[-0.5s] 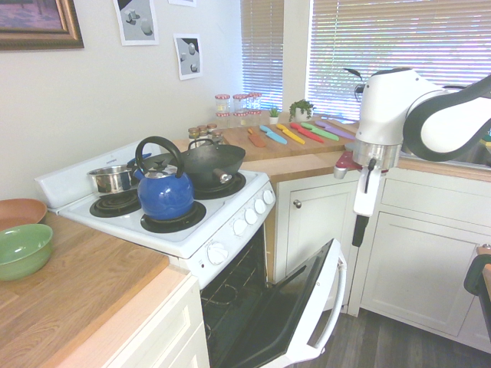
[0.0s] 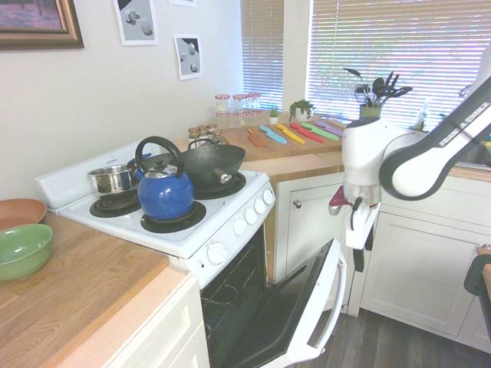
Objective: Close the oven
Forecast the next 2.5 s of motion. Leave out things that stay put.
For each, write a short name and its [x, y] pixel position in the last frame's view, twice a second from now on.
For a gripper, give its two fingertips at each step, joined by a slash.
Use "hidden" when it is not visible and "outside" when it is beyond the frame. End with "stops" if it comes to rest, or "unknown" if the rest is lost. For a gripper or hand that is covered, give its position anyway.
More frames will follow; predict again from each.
white oven door with glass window: [285, 314] [285, 314] [285, 314] [274, 315] [260, 317] [245, 317]
robot gripper: [359, 271]/[368, 250] [344, 303]/[354, 283] [341, 319]/[348, 298] [314, 321]/[324, 299] [281, 314]/[294, 292] [245, 299]/[261, 278]

